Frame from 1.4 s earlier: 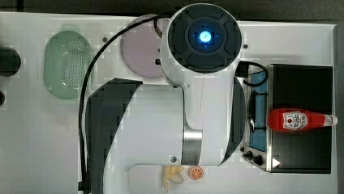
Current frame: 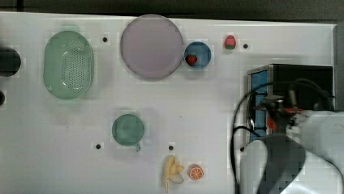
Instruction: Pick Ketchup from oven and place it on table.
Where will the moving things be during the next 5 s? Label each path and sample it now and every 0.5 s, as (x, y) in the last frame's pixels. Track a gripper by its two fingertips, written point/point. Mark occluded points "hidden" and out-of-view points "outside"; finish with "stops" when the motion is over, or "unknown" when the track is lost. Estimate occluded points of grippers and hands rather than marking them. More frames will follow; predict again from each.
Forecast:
red ketchup bottle: (300, 120) (300, 120) hidden hidden (303, 110) (242, 90) (207, 90) (200, 104) (194, 114) (189, 105) (185, 99)
gripper: (273, 142)/(264, 110) (307, 139)/(303, 107) (298, 133)/(297, 106) (291, 131)/(290, 113) (293, 120)/(291, 102) (253, 109)/(247, 89) (184, 113)/(177, 96) (182, 121)/(178, 107) (185, 128)/(181, 115) (186, 115)/(180, 94) (191, 115)/(184, 90)

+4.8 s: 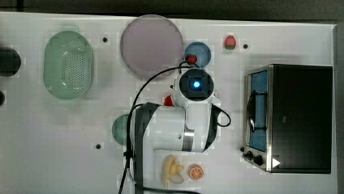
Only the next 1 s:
gripper: (187, 116)/(180, 92) (198, 104)/(189, 71) (206, 115)/(195, 71)

